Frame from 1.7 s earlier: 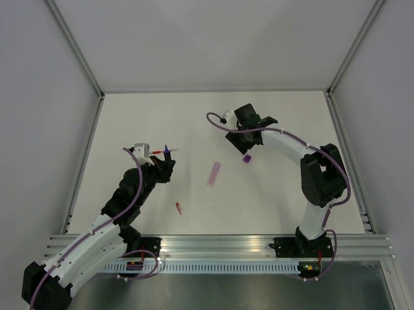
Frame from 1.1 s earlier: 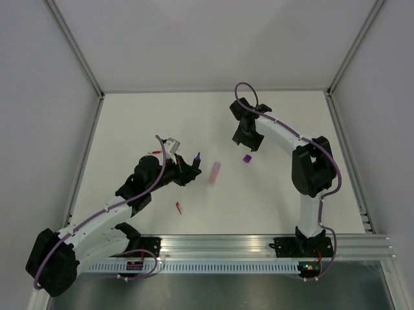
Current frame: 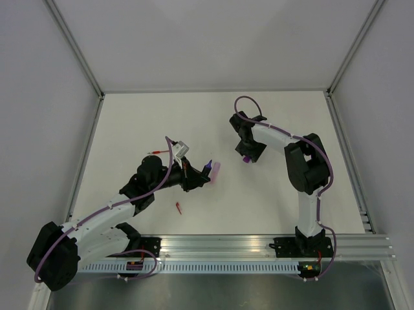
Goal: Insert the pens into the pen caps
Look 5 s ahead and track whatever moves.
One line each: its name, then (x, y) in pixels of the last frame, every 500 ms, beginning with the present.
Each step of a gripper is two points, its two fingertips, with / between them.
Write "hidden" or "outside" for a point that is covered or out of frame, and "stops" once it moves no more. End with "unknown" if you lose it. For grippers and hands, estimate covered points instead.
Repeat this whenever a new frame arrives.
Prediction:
robot's right gripper: (245, 155)/(254, 161) (245, 157)/(253, 162) (247, 157)/(251, 160) (247, 157)/(251, 159) (250, 158)/(255, 159) (239, 148)/(244, 149) (224, 148)/(228, 149) (218, 148)/(222, 149) (212, 148)/(217, 149) (206, 156)/(211, 157) (204, 159)/(209, 160)

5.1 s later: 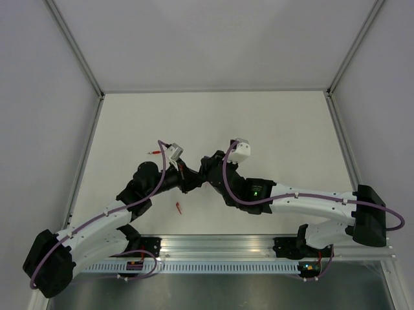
black highlighter with purple tip: hidden (201, 166) (204, 171) (203, 185) (201, 188) (200, 190) (200, 191) (201, 193) (205, 194) (207, 192) (204, 190)
purple highlighter cap: hidden (205, 157) (209, 163) (207, 177) (206, 180) (205, 181) (205, 183) (205, 184) (208, 185) (209, 183) (207, 180)
robot's left gripper: (206, 176)/(207, 176) (207, 172)/(207, 173) (210, 179)/(210, 180) (211, 186)/(211, 187) (210, 190)/(210, 191) (209, 191)/(209, 192) (209, 194)/(209, 195) (210, 197)/(209, 198) (212, 198)/(211, 198) (212, 196)/(212, 196) (210, 193)/(209, 193)
robot's right gripper: (203, 159)/(209, 161) (195, 162)/(212, 165) (202, 161)/(221, 158) (203, 169)/(215, 160) (202, 168)/(211, 160) (198, 171)/(204, 165) (199, 172)/(201, 170) (198, 175)/(200, 173) (202, 176)/(203, 174) (203, 174)/(204, 172) (201, 172)/(202, 170)

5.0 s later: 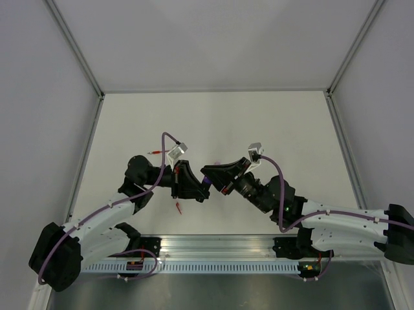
black highlighter with purple tip: (204, 190) (202, 185) (198, 187) (198, 180) (198, 170) (199, 154) (199, 160) (202, 166) (204, 169) stops
purple highlighter cap: (207, 180) (205, 176) (202, 178) (201, 170) (202, 159) (202, 143) (202, 151) (204, 157) stops
robot's left gripper: (209, 192)/(209, 193) (208, 188)/(208, 189) (204, 190)/(204, 190) (200, 191)/(200, 192) (201, 185)/(200, 186) (203, 155)/(204, 156) (201, 168)/(202, 168) (202, 170)/(204, 170) (192, 169)/(201, 169) (161, 150)/(175, 140) (163, 147)/(171, 133)
robot's right gripper: (200, 172)/(202, 170) (199, 166)/(201, 165) (196, 170)/(198, 169) (192, 173)/(194, 172) (193, 181)/(199, 178) (252, 166)/(265, 162) (245, 177)/(261, 171) (239, 181)/(256, 174) (238, 181)/(255, 174) (229, 186)/(246, 178) (228, 187)/(245, 178)

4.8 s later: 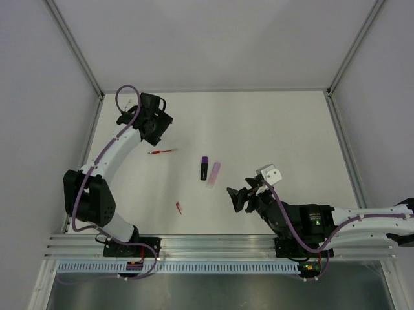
thin red pen: (163, 152) (163, 152) (163, 152) (162, 154) (161, 157) (160, 162) (165, 163) (183, 164) (186, 169) (185, 171) (212, 151)
robot's left gripper: (160, 139)/(170, 124) (165, 155)/(171, 142) (166, 159)/(169, 149) (165, 159)/(167, 154) (168, 164)/(170, 158) (169, 163)/(169, 163) (174, 165)/(174, 165) (189, 178)/(189, 178) (189, 183)/(189, 183) (188, 185)/(189, 185) (180, 194)/(187, 189)
robot's right gripper: (227, 188)/(244, 179) (228, 187)/(245, 178) (224, 189)/(241, 179) (223, 190)/(240, 180) (224, 190)/(240, 180) (224, 189)/(241, 179) (216, 179)/(234, 171) (193, 167)/(209, 160) (183, 172)/(194, 167) (182, 173)/(182, 173) (211, 152)/(211, 152)

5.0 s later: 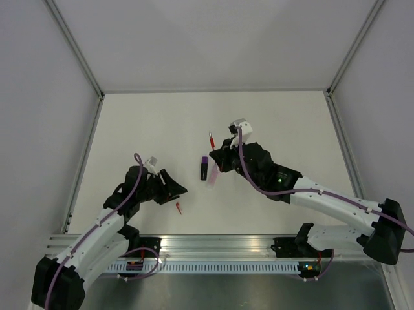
thin red pen: (214, 149) (219, 155) (221, 156) (222, 156) (222, 156) (223, 156) (219, 159) (210, 166) (201, 173) (199, 176) (199, 177)
small red pen cap: (179, 208) (179, 208) (179, 208) (179, 208) (179, 208) (178, 208) (180, 203) (185, 188) (183, 158) (182, 155) (184, 159)
robot's left gripper: (179, 194)/(186, 190) (171, 199)/(177, 194) (174, 208)/(182, 203) (173, 207)/(181, 202) (173, 209)/(181, 205) (176, 208)/(180, 206) (178, 207)/(179, 207) (185, 183)/(186, 182) (182, 156)/(183, 155) (181, 153)/(182, 153) (184, 158)/(184, 157)
robot's right gripper: (212, 152)/(212, 152) (218, 158)/(218, 158) (219, 158)/(219, 158) (220, 158)/(220, 158) (220, 158)/(220, 158) (221, 157)/(221, 157) (221, 158)/(221, 158) (208, 169)/(208, 169) (199, 176)/(199, 176) (197, 178)/(197, 178) (197, 179)/(197, 179)

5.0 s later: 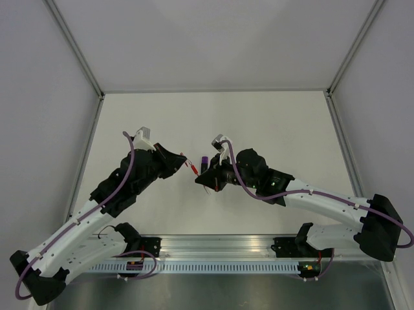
small red pen cap: (184, 160) (185, 159) (185, 158) (184, 159) (184, 159) (184, 160) (186, 162) (191, 165) (191, 166) (188, 163) (186, 168)
robot's left gripper: (184, 158)/(184, 157) (184, 156)/(185, 156) (184, 156)/(185, 155) (184, 157)/(185, 156) (184, 157)/(185, 156) (183, 156)/(183, 156) (185, 160)/(186, 159) (191, 163)/(191, 162) (190, 168)/(193, 166) (188, 172)/(196, 171) (181, 164)/(190, 169)

